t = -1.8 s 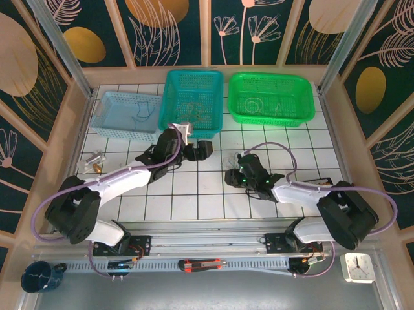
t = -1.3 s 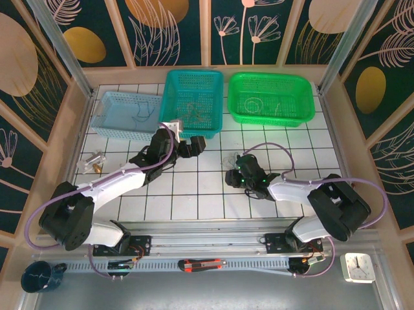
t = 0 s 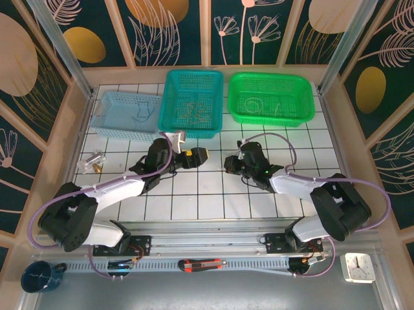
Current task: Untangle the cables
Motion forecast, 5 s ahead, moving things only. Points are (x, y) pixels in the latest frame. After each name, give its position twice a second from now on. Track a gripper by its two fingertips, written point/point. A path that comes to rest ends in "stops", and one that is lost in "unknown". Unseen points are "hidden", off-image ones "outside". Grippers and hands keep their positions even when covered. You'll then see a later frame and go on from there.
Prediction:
long white cable: (230, 161) (227, 161) (225, 161) (225, 160) (224, 159) (222, 156) (222, 150) (223, 143) (226, 127) (223, 113) (221, 99)
short white cable: (230, 163) (229, 164) (228, 165) (228, 164) (227, 164) (224, 164) (220, 163) (219, 163) (224, 168) (231, 166) (231, 164)
blue cable: (234, 165) (234, 167) (234, 167) (233, 167) (231, 166) (225, 165) (213, 161) (213, 159) (223, 164) hidden hidden
robot's left gripper: (192, 153)/(207, 152) (205, 156)/(215, 156) (209, 157)/(215, 157) (212, 156)/(213, 156) (214, 147)/(214, 147) (218, 135)/(218, 135) (219, 131)/(219, 131) (221, 117)/(221, 117) (217, 77)/(217, 77) (205, 46)/(205, 46) (201, 18)/(201, 18)
robot's right gripper: (226, 162)/(226, 162) (220, 155)/(220, 155) (217, 151)/(217, 151) (217, 153)/(217, 153) (221, 147)/(226, 150) (226, 151)/(234, 151) (215, 146)/(224, 146) (215, 147)/(220, 147) (221, 162)/(226, 162) (224, 167)/(230, 168) (224, 166)/(231, 169)

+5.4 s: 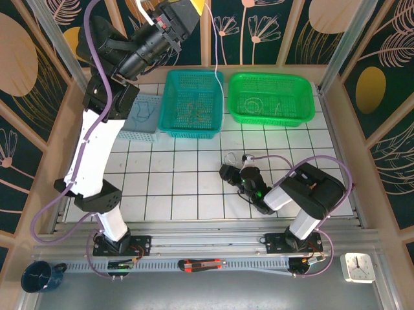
long white cable: (219, 83) (212, 77) (198, 79) (217, 78) (223, 77) (213, 76) (210, 80) (213, 78) (215, 78) (214, 80) (210, 83)
short white cable: (230, 159) (218, 146) (188, 154) hidden hidden (209, 155) (212, 163) (208, 157) (215, 159) (210, 167) (214, 172)
blue cable: (230, 163) (213, 149) (184, 154) hidden hidden (203, 152) (206, 160) (201, 154) (211, 157) (206, 165) (207, 172)
robot's right gripper: (223, 166)/(232, 169) (229, 171)/(233, 172) (224, 166)/(233, 167) (208, 149)/(219, 145) (207, 139)/(219, 135) (216, 132)/(230, 128) (205, 133)/(219, 128) (200, 132)/(212, 128) (200, 131)/(210, 127) (207, 145)/(207, 144) (215, 166)/(218, 166)

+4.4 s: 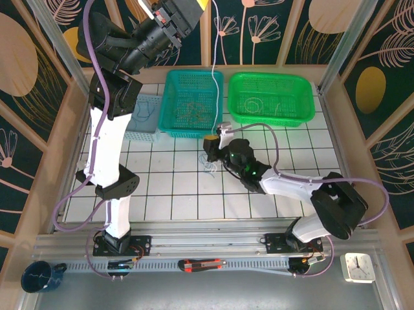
long white cable: (215, 79) (210, 82) (206, 85) (202, 87) (192, 88) (182, 90) (177, 89) (179, 94) (173, 106) (178, 125) (180, 133)
short white cable: (210, 166) (213, 171) (217, 175) (221, 180) (221, 180) hidden hidden hidden hidden (245, 169) (245, 169)
blue cable: (206, 163) (207, 170) (208, 178) (210, 185) (211, 184) (218, 183) (228, 182) (235, 181) (237, 179) (239, 177) (239, 176)
robot's left gripper: outside outside outside outside outside outside outside outside (93, 7)/(93, 7) (108, 45)/(108, 45) (114, 63)/(114, 63)
robot's right gripper: (204, 138)/(206, 138) (214, 164)/(217, 163) (217, 171)/(223, 171) (219, 174)/(226, 174) (219, 173)/(227, 174) (224, 171)/(233, 172) (237, 170)/(247, 173) (244, 168)/(258, 174) (246, 167)/(259, 173) (249, 164)/(260, 173) (250, 163)/(260, 173)

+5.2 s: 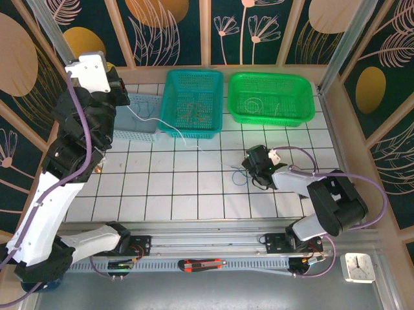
long white cable: (180, 133) (184, 140) (184, 146) (187, 137) (187, 134) (184, 128) (194, 121) (220, 132) (227, 131) stops
short white cable: (245, 169) (243, 169) (239, 169) hidden hidden hidden (197, 170) (212, 173) stops
blue cable: (239, 176) (240, 175) (238, 173) (235, 174) (235, 174) (229, 175) (202, 178) (202, 178) (204, 178) stops
robot's left gripper: (107, 65)/(107, 65) (128, 69)/(128, 69) (147, 71)/(147, 71) (158, 71)/(158, 71) (161, 70)/(161, 70) (164, 64)/(191, 71) (144, 55)/(175, 58) (143, 80)/(173, 82) (163, 136)/(183, 141) (181, 160)/(196, 167) (195, 165)/(208, 174)
robot's right gripper: (250, 164)/(260, 173) (250, 153)/(261, 162) (215, 138)/(227, 138) (181, 149)/(192, 145) (181, 145)/(182, 144) (176, 140)/(176, 140) (202, 116)/(202, 116) (224, 119)/(224, 119) (232, 116)/(232, 116) stops

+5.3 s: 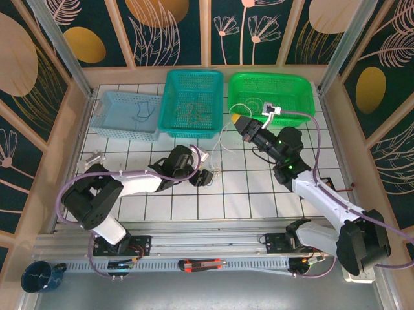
long white cable: (227, 132) (232, 122) (245, 106) (258, 90) (268, 77) (260, 97) (256, 103) (253, 107) stops
robot's left gripper: (201, 166)/(211, 174) (209, 169)/(209, 169) (206, 172)/(206, 172) (200, 161)/(214, 170) (198, 142)/(216, 148) (195, 135)/(213, 138) (194, 136)/(213, 138) (186, 150)/(203, 151) (184, 166)/(198, 166) (185, 168)/(198, 168) (191, 171)/(202, 171)
robot's right gripper: (233, 116)/(234, 116) (237, 103)/(237, 103) (269, 71)/(269, 71) (274, 63)/(274, 63) (272, 56)/(272, 57) (268, 69)/(271, 76) (267, 84)/(274, 94) (239, 114)/(248, 119) (217, 152)/(224, 154) (210, 163)/(217, 163) (211, 166)/(218, 167)

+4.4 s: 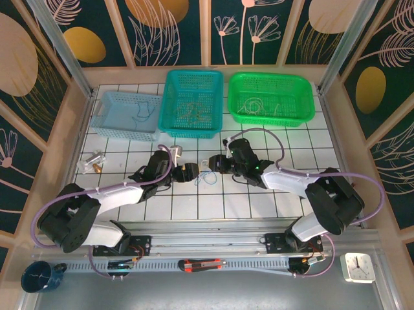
short white cable: (209, 165) (209, 165) (209, 165) (209, 164) (211, 158) (211, 159) (210, 158) (206, 156) (202, 153) (212, 143) (219, 131)
blue cable: (206, 178) (206, 178) (206, 178) (206, 176) (205, 175) (218, 180) (222, 181) stops
robot's left gripper: (184, 168)/(198, 168) (190, 170)/(201, 170) (199, 168)/(205, 168) (204, 164)/(204, 164) (207, 157)/(207, 157) (207, 158)/(207, 158) (206, 156)/(206, 156) (204, 153)/(204, 153) (197, 154)/(197, 154) (192, 155)/(199, 153) (194, 153)/(204, 154)
robot's right gripper: (210, 162)/(217, 163) (211, 166)/(218, 167) (216, 168)/(222, 168) (216, 162)/(223, 163) (215, 159)/(222, 161) (231, 152)/(238, 155) (219, 156)/(226, 158) (207, 160)/(213, 162) (209, 149)/(209, 150) (226, 117)/(226, 117) (230, 118)/(231, 118)

